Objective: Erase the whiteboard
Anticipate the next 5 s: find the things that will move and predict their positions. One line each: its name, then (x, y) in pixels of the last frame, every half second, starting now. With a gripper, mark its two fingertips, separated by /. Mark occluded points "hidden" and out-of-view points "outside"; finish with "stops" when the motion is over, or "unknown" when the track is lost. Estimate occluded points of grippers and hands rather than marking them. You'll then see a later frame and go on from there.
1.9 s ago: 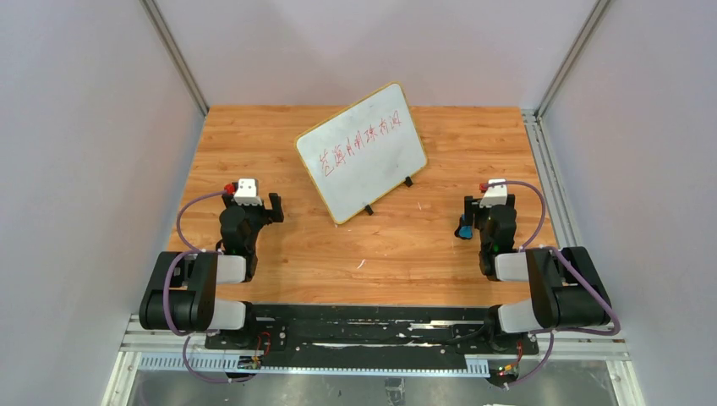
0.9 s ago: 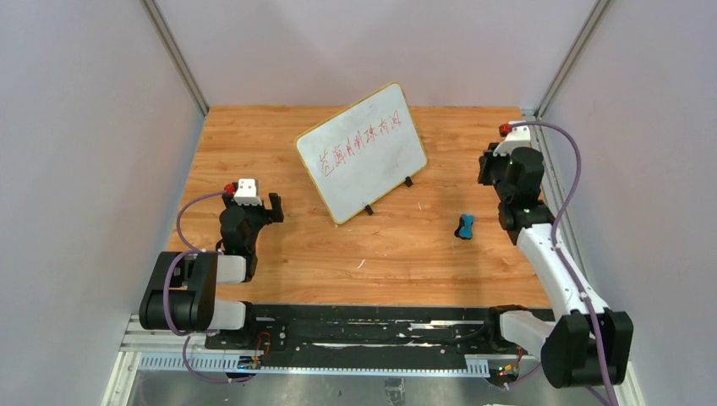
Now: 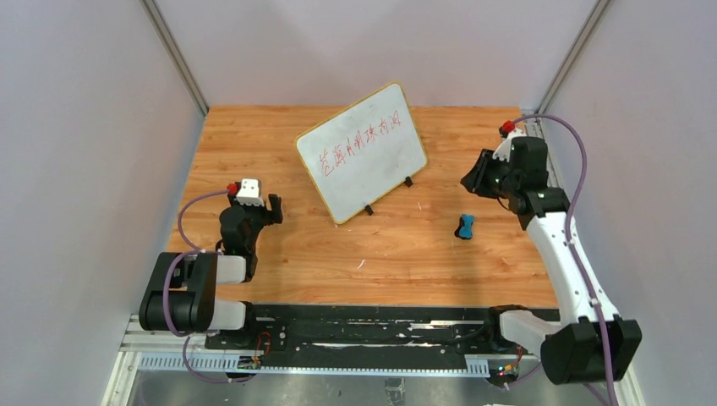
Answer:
blue eraser: (464, 227) (464, 227) (464, 227) (464, 227) (464, 227) (465, 227) (463, 203) (460, 192) (461, 189) (461, 185) (460, 183)
robot's left gripper: (254, 194)/(279, 197) (268, 149)/(293, 158) (284, 166)/(303, 175) (297, 168)/(314, 177) (295, 167)/(313, 176) (295, 166)/(312, 175) (296, 168)/(315, 179) (307, 174)/(320, 183) (308, 166)/(320, 174) (308, 166)/(321, 173) (309, 159)/(320, 165)
robot's right gripper: (461, 179)/(466, 181) (472, 208)/(483, 211) (459, 220)/(472, 224) (459, 220)/(472, 224) (461, 224)/(472, 227) (464, 228)/(467, 229) (466, 202)/(467, 202) (459, 190)/(460, 191) (460, 188)/(461, 188) (460, 185)/(461, 185) (459, 182)/(460, 182)

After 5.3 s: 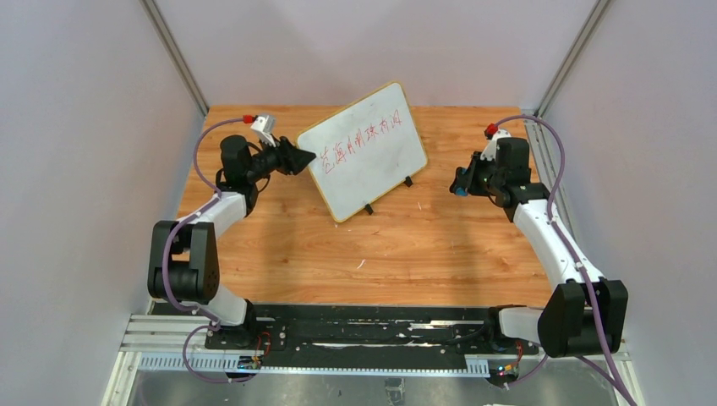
blue eraser: (459, 183) (458, 182) (456, 167) (445, 141) (423, 120) (409, 117) (400, 124) (395, 124) (403, 116) (390, 123) (397, 121)
robot's right gripper: (459, 182)/(460, 182) (458, 182)/(459, 182) (457, 171)/(458, 171) (445, 138)/(446, 138) (423, 120)/(424, 120) (409, 115)/(410, 114) (392, 127)/(393, 127) (392, 126)/(393, 125) (406, 113)/(407, 112) (395, 123)/(395, 122) (385, 122)/(385, 121)

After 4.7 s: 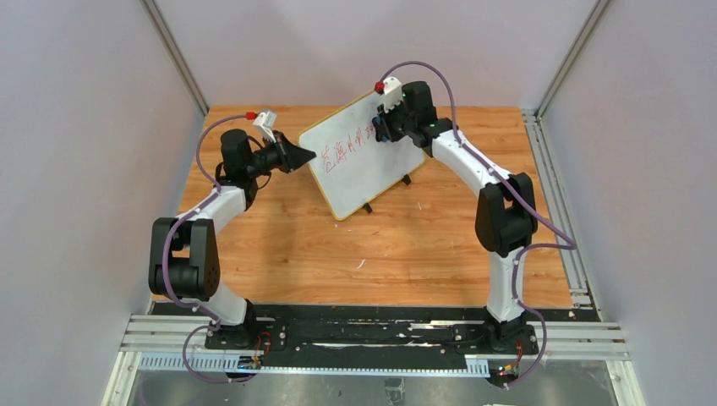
blue eraser: (380, 129) (411, 114) (418, 119) (409, 123) (398, 124) (408, 119) (403, 123) (372, 137) (400, 124) (395, 124) (369, 132)
robot's right gripper: (380, 129)/(381, 128) (407, 110)/(408, 110) (415, 119)/(416, 119) (408, 123)/(409, 123) (393, 127)/(394, 126) (409, 117)/(410, 117) (403, 123)/(404, 123) (370, 138)/(371, 137) (397, 124)/(397, 124) (396, 124)/(396, 123) (360, 136)/(361, 135)

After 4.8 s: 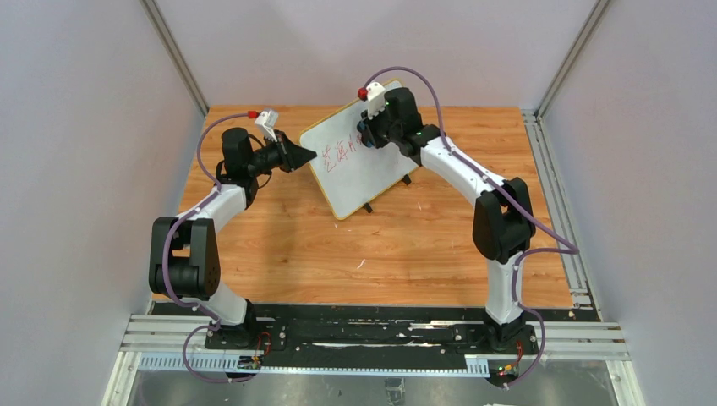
blue eraser: (365, 133) (378, 128) (387, 128) (366, 140) (366, 138) (375, 132) (365, 139) (345, 150) (359, 139) (368, 138) (358, 148)
robot's right gripper: (365, 134)/(365, 133) (375, 128)/(376, 128) (390, 123)/(391, 122) (354, 148)/(355, 147) (361, 141)/(362, 141) (387, 126)/(387, 125) (361, 137)/(362, 136) (341, 153)/(341, 152) (364, 135)/(365, 134) (367, 136)/(368, 136) (352, 151)/(353, 151)

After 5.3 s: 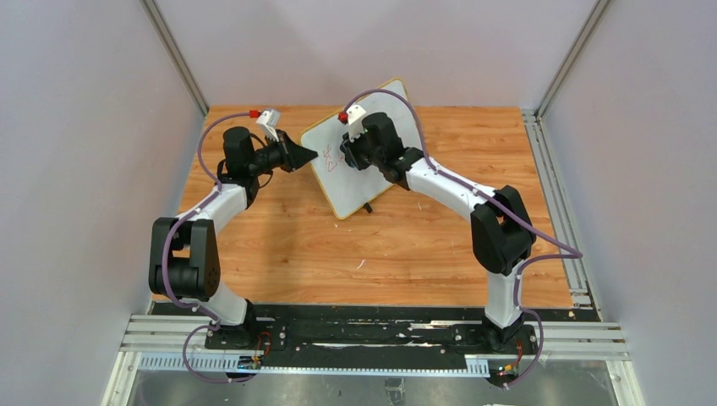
blue eraser: (348, 154) (385, 139) (374, 147) (339, 162) (346, 150) (354, 136) (340, 146) (329, 167) (328, 165) (329, 161) (336, 159)
robot's right gripper: (347, 155)/(348, 154) (381, 140)/(382, 140) (373, 147)/(374, 147) (335, 163)/(336, 162) (339, 159)/(340, 158) (356, 130)/(357, 129) (337, 144)/(338, 143) (326, 167)/(327, 167) (331, 177)/(332, 176) (327, 160)/(328, 160) (338, 160)/(339, 160)

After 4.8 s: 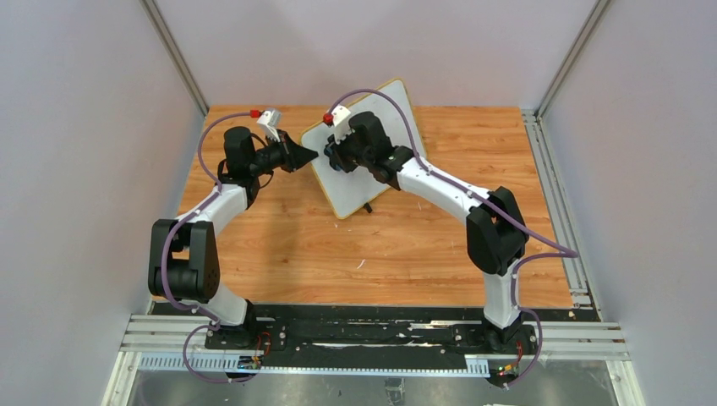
blue eraser: (334, 157) (341, 164) (337, 175) (339, 175) (351, 158) (344, 157) (337, 165) (353, 157) (353, 145) (341, 142) (329, 149)
robot's right gripper: (333, 157)/(334, 156) (340, 164)/(341, 163) (335, 176)/(336, 176) (338, 176)/(339, 176) (363, 146)/(364, 146) (338, 161)/(338, 160) (330, 170)/(331, 169) (357, 154)/(358, 153) (356, 148)/(357, 147) (338, 143)/(339, 142) (325, 153)/(325, 152)

